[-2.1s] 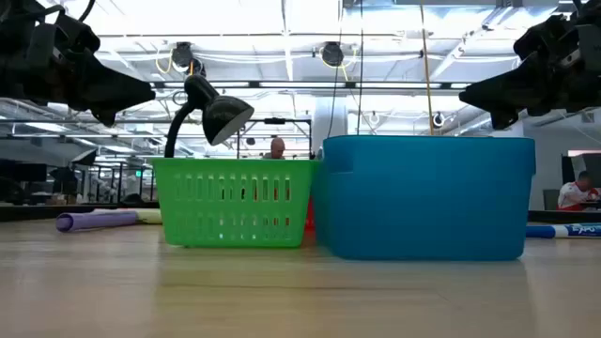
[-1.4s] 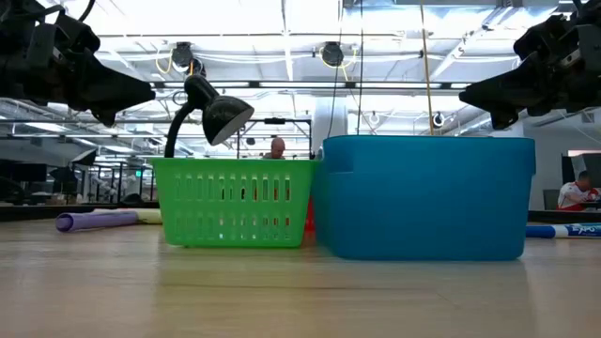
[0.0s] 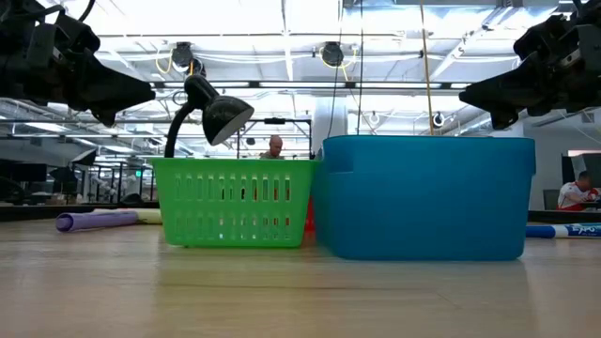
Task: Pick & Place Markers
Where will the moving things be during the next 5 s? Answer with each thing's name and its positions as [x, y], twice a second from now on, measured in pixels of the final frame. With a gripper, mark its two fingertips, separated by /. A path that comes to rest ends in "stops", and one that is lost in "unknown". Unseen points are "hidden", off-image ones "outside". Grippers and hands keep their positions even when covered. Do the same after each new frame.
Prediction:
robot's right gripper: [462, 123]/[457, 126] [462, 123]/[457, 127] [462, 123]/[457, 127] [462, 123]/[457, 127] [462, 122]/[457, 126] [456, 88]/[452, 94] [432, 115]/[442, 121] [441, 180]/[455, 179] [455, 199]/[470, 197] [453, 208]/[468, 205] [458, 218]/[472, 215]

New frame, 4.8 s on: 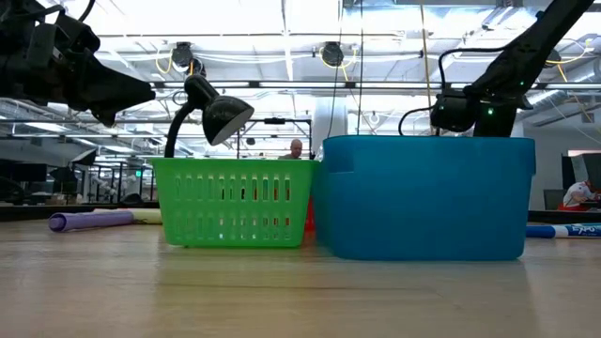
green-capped marker: hidden hidden hidden hidden hidden hidden hidden [361, 22] [361, 3] stops
robot's left gripper: [153, 92]/[149, 87] [153, 92]/[149, 87] [153, 92]/[149, 87] [153, 92]/[149, 87] [153, 92]/[149, 87] [153, 92]/[149, 87] [154, 90]/[150, 85] outside outside outside outside
robot's right gripper: [455, 214]/[470, 211] [459, 218]/[473, 216] [466, 219]/[472, 218] [468, 219]/[470, 218] [437, 179]/[438, 179] [394, 124]/[394, 125] [380, 65]/[379, 66] [363, 45]/[362, 46] [361, 33]/[360, 34] [367, 17]/[365, 19] [362, 18]/[361, 20]

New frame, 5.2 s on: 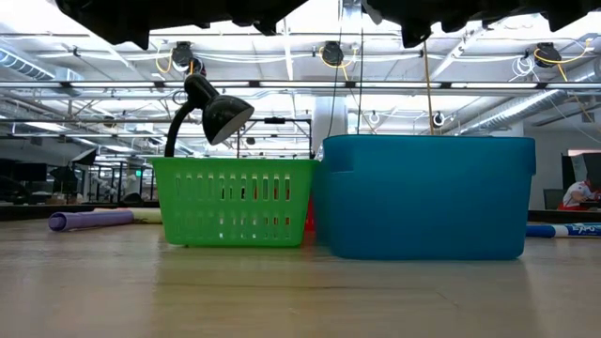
green-capped marker: [361, 0] [361, 0] [362, 0] hidden hidden [252, 121] [255, 226] stops
robot's left gripper: outside outside outside outside outside [261, 129]/[261, 127] [252, 145]/[254, 127] [282, 104]/[280, 80] [316, 12]/outside [312, 45]/[311, 27] [312, 44]/[311, 26]
robot's right gripper: [362, 17]/[361, 19] [362, 16]/[361, 18] [364, 21]/[362, 22] [366, 13]/[365, 15] [364, 54]/[362, 58] [373, 36]/[371, 44] [390, 21]/[386, 30] [411, 93]/[417, 94] [423, 176]/[432, 177] [422, 198]/[429, 199] [434, 209]/[442, 208]

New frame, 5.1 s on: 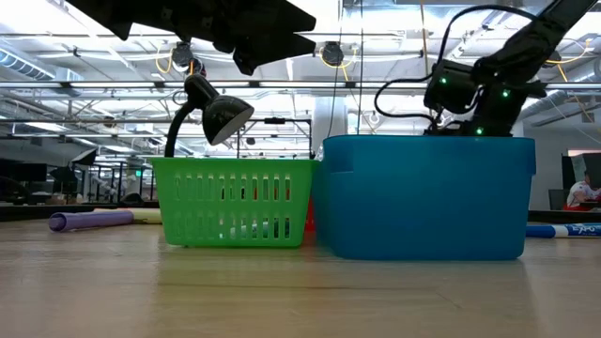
robot's left gripper: [312, 44]/[311, 26] [312, 45]/[311, 27] [311, 50]/[310, 32] [310, 51]/[309, 34] stops
robot's right gripper: [437, 213]/[445, 212] [445, 229]/[453, 228] [440, 215]/[448, 214] [438, 213]/[441, 210] [438, 225]/[439, 221] [441, 232]/[442, 231] [434, 211]/[436, 209] [439, 218]/[439, 212] [448, 236]/[448, 232] [463, 241]/[464, 239] [444, 230]/[445, 229]

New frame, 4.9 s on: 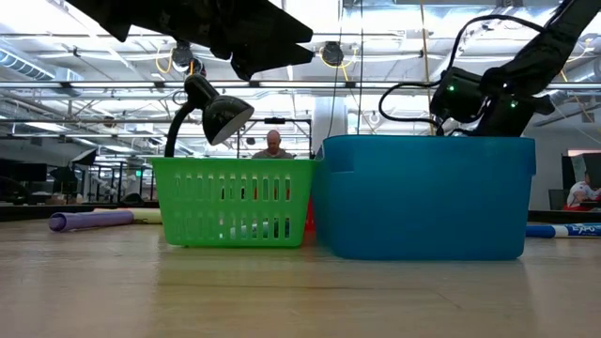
yellow-capped marker: hidden hidden [398, 27] [403, 8] [403, 7] [390, 6] [359, 3] [328, 0] [263, 131] [256, 178] [239, 226]
robot's left gripper: [310, 54]/[308, 37] [309, 55]/[308, 38] [317, 40]/[319, 21] [349, 13]/outside outside outside outside outside [280, 117]/[281, 115] [273, 147]/[279, 135] [272, 55]/[269, 37]
robot's right gripper: [458, 238]/[458, 237] [406, 177]/[406, 177] [391, 40]/[389, 42] [395, 17]/[392, 19] [395, 19]/[392, 21] [395, 18]/[392, 20] [388, 27]/[385, 31] [384, 49]/[380, 57] [398, 10]/[393, 20] [408, 11]/[404, 20] [413, 65]/[417, 70]

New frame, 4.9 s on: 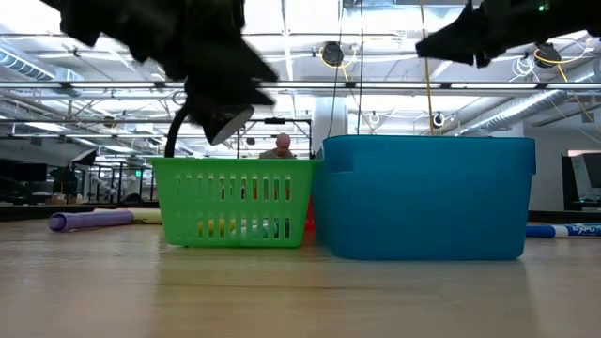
black-capped marker: hidden hidden hidden hidden hidden hidden hidden hidden [387, 59] [387, 42] [388, 28]
robot's left gripper: [274, 98]/[275, 79] [246, 22]/[243, 11] [236, 70]/[235, 60] [236, 69]/[235, 58] [236, 70]/[235, 59] [236, 71]/[235, 60] [236, 71]/[235, 61] [236, 72]/[235, 61] [236, 64]/[229, 57] [308, 44]/[307, 27] [369, 18]/outside
robot's right gripper: [412, 53]/[415, 59] [421, 147]/[427, 146] [418, 199]/[424, 198] [428, 215]/[433, 214] [438, 228]/[444, 226] [441, 229]/[442, 228] [395, 183]/[395, 183] [371, 119]/[371, 120] [383, 69]/[381, 70] [383, 51]/[381, 53] [382, 47]/[380, 49]

